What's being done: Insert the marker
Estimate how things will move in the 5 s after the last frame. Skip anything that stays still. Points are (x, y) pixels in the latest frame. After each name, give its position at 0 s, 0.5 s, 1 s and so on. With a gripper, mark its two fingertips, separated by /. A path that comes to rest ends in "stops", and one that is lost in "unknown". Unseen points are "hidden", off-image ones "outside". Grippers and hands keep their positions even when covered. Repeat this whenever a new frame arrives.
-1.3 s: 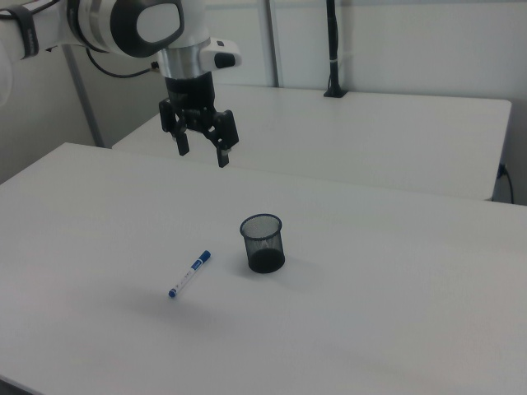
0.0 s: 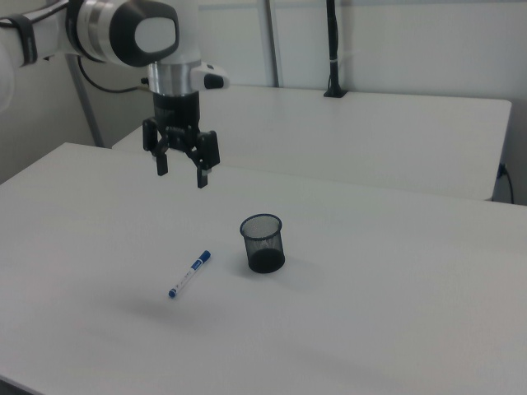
blue and white marker: (189, 274) (189, 274) (189, 274) (189, 274) (190, 274) (191, 261) (194, 235) (224, 212) (267, 189) (277, 194) (283, 203)
gripper: (203, 186)/(166, 175) (208, 219)/(173, 209) (212, 247)/(182, 238) (216, 264)/(189, 256) (208, 272)/(187, 268) (199, 271)/(193, 270) (199, 235)/(193, 234) (222, 209)/(217, 207) (275, 181)/(270, 178) (294, 208)/(289, 205) (295, 206)/(290, 203)

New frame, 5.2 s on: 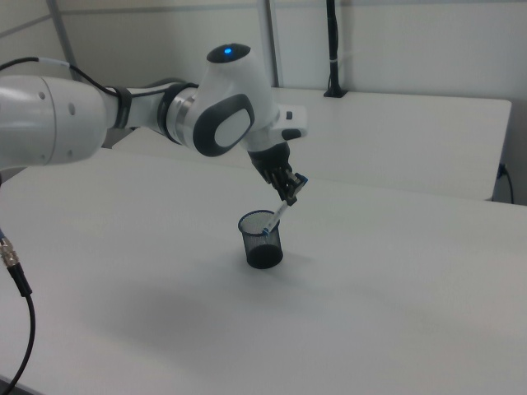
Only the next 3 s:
blue and white marker: (285, 206) (280, 207) (275, 209) (270, 211) (268, 221) (265, 231) (265, 231)
gripper: (293, 202)/(288, 199) (282, 198)/(277, 195) (281, 203)/(277, 200) (278, 206)/(271, 202) (277, 211)/(259, 199) (252, 188)/(224, 171) (228, 181)/(198, 167)

